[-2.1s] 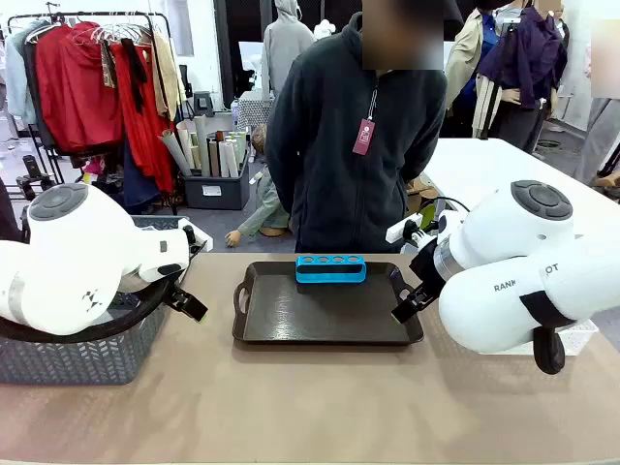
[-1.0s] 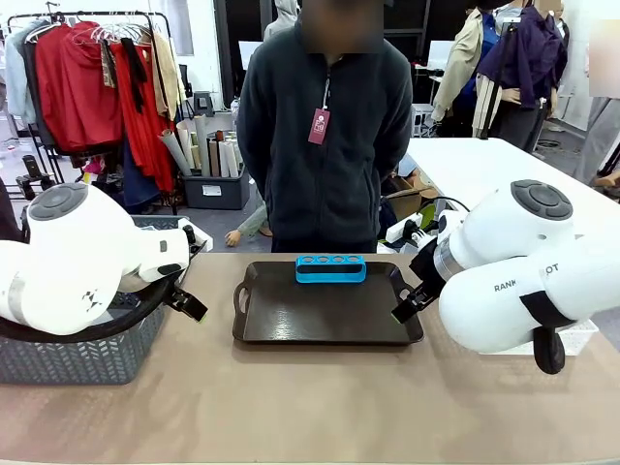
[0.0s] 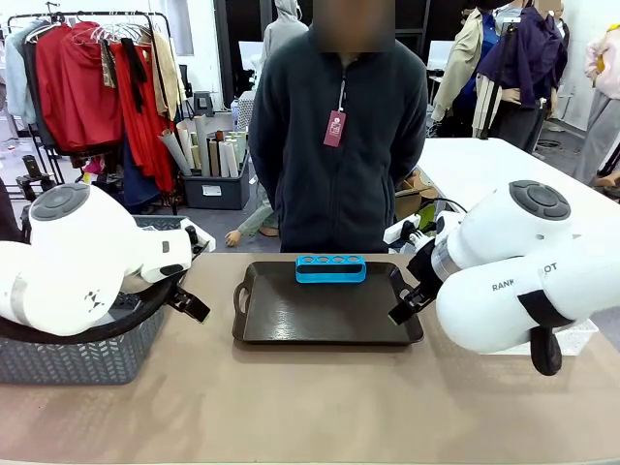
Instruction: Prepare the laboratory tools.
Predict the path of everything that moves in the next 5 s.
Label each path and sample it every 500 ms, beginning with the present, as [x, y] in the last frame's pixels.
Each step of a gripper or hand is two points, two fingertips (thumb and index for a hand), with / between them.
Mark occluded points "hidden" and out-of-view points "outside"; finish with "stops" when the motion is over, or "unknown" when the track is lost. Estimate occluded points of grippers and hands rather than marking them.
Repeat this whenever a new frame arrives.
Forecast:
robot's left gripper: [204, 320]/[173, 300] [215, 314]/[187, 290] [203, 282]/[181, 253] [200, 282]/[180, 252] [201, 282]/[180, 252] [208, 296]/[203, 263] [194, 247]/[193, 221] [221, 199]/[216, 175] [225, 174]/[214, 155] [215, 150]/[203, 132] [215, 131]/[203, 113]
robot's right gripper: [413, 289]/[383, 310] [394, 296]/[365, 315] [405, 269]/[378, 285] [411, 257]/[384, 274] [411, 260]/[384, 278] [402, 257]/[377, 274] [396, 217]/[375, 228] [419, 180]/[403, 190] [432, 146]/[420, 156] [449, 127]/[436, 135] [458, 123]/[444, 130]

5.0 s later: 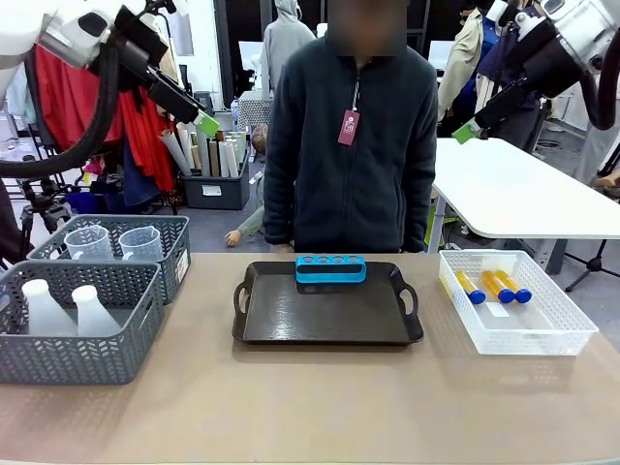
yellow test tube with blue cap: [498, 287] [498, 287] [498, 287] [497, 287] [451, 221] [407, 155] [374, 84] [347, 25] [347, 8] [348, 7] [348, 40]
hand on the right: outside outside [481, 258]/[504, 258] [495, 290]/[514, 295] [448, 214]/[463, 217] [404, 139]/[415, 139] [375, 67]/[378, 62] [353, 7]/[348, 0] [354, 1]/[348, 0] [356, 0]/[349, 0] [355, 21]/[349, 18]
robot's left gripper: [215, 131]/[203, 113] [216, 132]/[204, 114] [216, 132]/[204, 114] [197, 149]/[184, 132] [129, 200]/[112, 179] [82, 231]/[54, 214] [84, 231]/[56, 215] [80, 257]/[48, 243] [56, 270]/[18, 263] [62, 278]/[24, 273] [50, 285]/[8, 281]

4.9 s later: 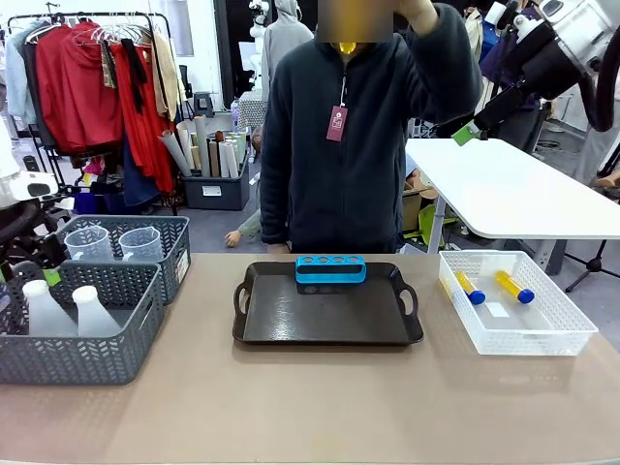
translucent white conical flask: [49, 316] [49, 316] [48, 316] [43, 315] [39, 308] [19, 258] [18, 175] [20, 126] [27, 124] [55, 105] [132, 104]
yellow test tube with blue cap: [348, 21] [349, 114] [355, 220] [354, 257] stops
yellow test tube with blue cap: [470, 288] [470, 288] [470, 288] [470, 288] [470, 288] [471, 288] [477, 251] [427, 160] [363, 76] [341, 37] hidden
hand on the right: [356, 0]/[349, 0] [354, 103]/[349, 90] [360, 215]/[355, 203] [359, 251]/[354, 240] [439, 258]/[453, 260] [468, 286]/[485, 292] [473, 246]/[493, 246] [426, 139]/[445, 143] [361, 64]/[363, 48] [347, 21]/[342, 10] outside
robot's left gripper: [52, 283]/[11, 279] [49, 292]/[7, 290] [50, 293]/[16, 291] [45, 296]/[26, 295] [43, 292]/[25, 291] [21, 238]/[1, 235] [17, 135]/outside [14, 91]/outside [18, 97]/outside [53, 67]/[35, 58] [143, 69]/[129, 61]

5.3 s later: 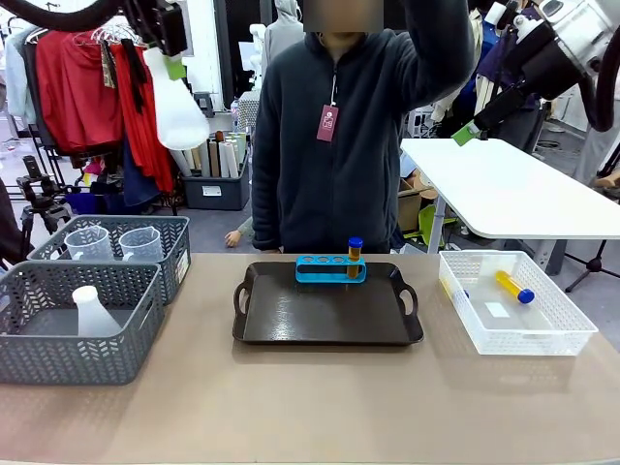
translucent white conical flask: [178, 104] [213, 121] [238, 143] [249, 155] [240, 152] [241, 158] [257, 171] [309, 199] [336, 231] [352, 252] [349, 261]
yellow test tube with blue cap: hidden hidden hidden [340, 121] [338, 203] [338, 243] [338, 258] stops
yellow test tube with blue cap: [453, 290] [453, 290] [453, 290] [453, 290] [453, 290] [453, 290] [453, 290] [453, 290] [456, 288] [464, 284] [469, 243]
hand on the left: [279, 269]/[271, 279] [281, 268]/[273, 278] [282, 266]/[274, 276] [283, 264]/[275, 274] [285, 261]/[277, 271] [288, 261]/[281, 271] [292, 262]/[284, 272] [293, 264]/[285, 273] [290, 263]/[282, 272] [285, 262]/[278, 271] [282, 263]/[275, 273]
hand on the right: outside outside outside [341, 108]/[339, 95] [340, 196]/[335, 184] [340, 228]/[333, 218] [348, 231]/[338, 225] [389, 235]/[378, 229] [427, 251]/[428, 253] [459, 281]/[479, 292] [461, 234]/[481, 238]
robot's left gripper: [182, 78]/[170, 69] [209, 84]/[199, 75] [229, 104]/[219, 96] [255, 133]/[245, 126] [235, 124]/[226, 117] [239, 128]/[229, 120] [259, 147]/[251, 140] [318, 179]/[312, 171] [350, 219]/[345, 210] [361, 236]/[356, 227] [360, 242]/[355, 233]

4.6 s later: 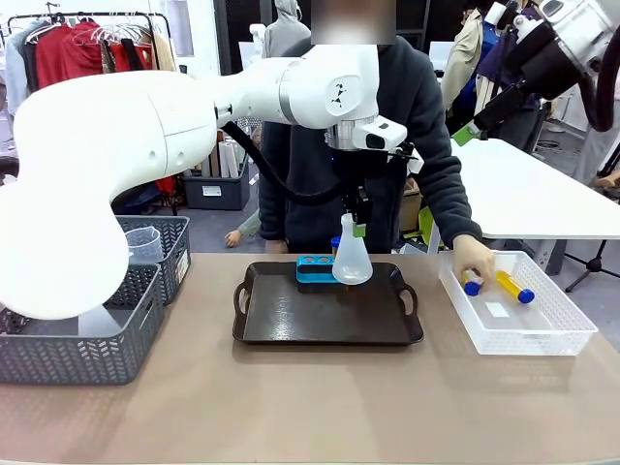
translucent white conical flask: [352, 253] [349, 263] [351, 277] [352, 284] [354, 292] stops
yellow test tube with blue cap: [468, 282] [470, 233] [400, 103] [372, 61] [343, 19] [342, 2] hidden hidden hidden hidden [323, 200]
hand on the right: [460, 280]/[482, 289] [461, 223]/[480, 226] [399, 90]/[402, 76] [375, 47]/[373, 38] [352, 3]/[345, 0] [351, 0]/[344, 0] outside outside outside outside [325, 192]/[322, 181]
robot's left gripper: [361, 237]/[356, 228] [359, 247]/[355, 237] [361, 265]/[358, 255] [364, 276]/[362, 267] [364, 277]/[360, 265] [363, 265]/[356, 244] [345, 233]/[333, 213] [297, 216]/[279, 199] [245, 203]/[220, 189] [223, 200]/[195, 186] [226, 201]/[198, 187]

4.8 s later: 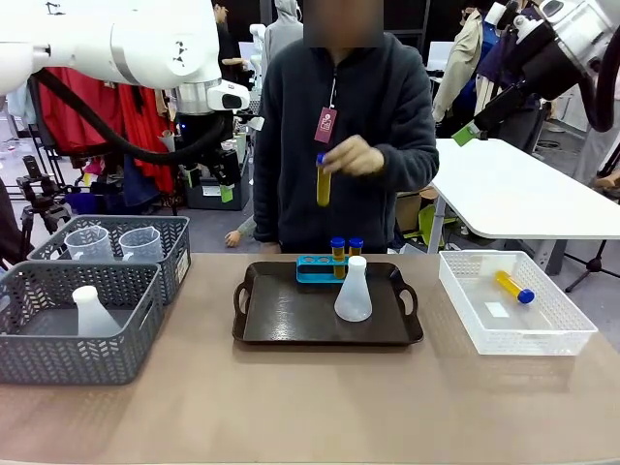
clear plastic beaker with handle: [141, 251] [141, 251] [141, 251] [141, 251] [141, 251] [141, 251] [141, 251] [142, 251] [143, 243] [138, 210] [134, 177]
yellow test tube with blue cap: [324, 179] [323, 232] [323, 251] [324, 258] stops
yellow test tube with blue cap: [514, 287] [514, 287] [514, 287] [514, 287] [514, 287] [511, 284] [500, 272] [462, 225] [397, 161] [376, 107] [356, 54]
hand on the left: [279, 264]/[271, 274] [281, 262]/[274, 272] [287, 262]/[279, 271] [291, 263]/[284, 273] [292, 265]/[284, 275] [290, 264]/[282, 274] [287, 264]/[280, 274] [284, 264]/[277, 274] [280, 264]/[272, 274] [277, 265]/[270, 275] [275, 267]/[267, 277]
hand on the right: [325, 171]/[323, 159] [327, 225]/[320, 214] [336, 225]/[322, 217] [378, 221]/[376, 220] [460, 250]/[485, 257] [501, 285]/[525, 292] [493, 275]/[512, 279] [454, 216]/[472, 218] [393, 146]/[405, 145] [376, 94]/[382, 93] [360, 42]/[359, 41]
robot's left gripper: [227, 201]/[199, 187] [207, 201]/[177, 191] [162, 198]/[126, 196] [158, 218]/[122, 217] [156, 233]/[119, 233] [150, 247]/[112, 248] [156, 256]/[119, 258] [155, 257]/[125, 259] [143, 262]/[132, 262] [140, 259]/[134, 259] [129, 220]/[123, 220]

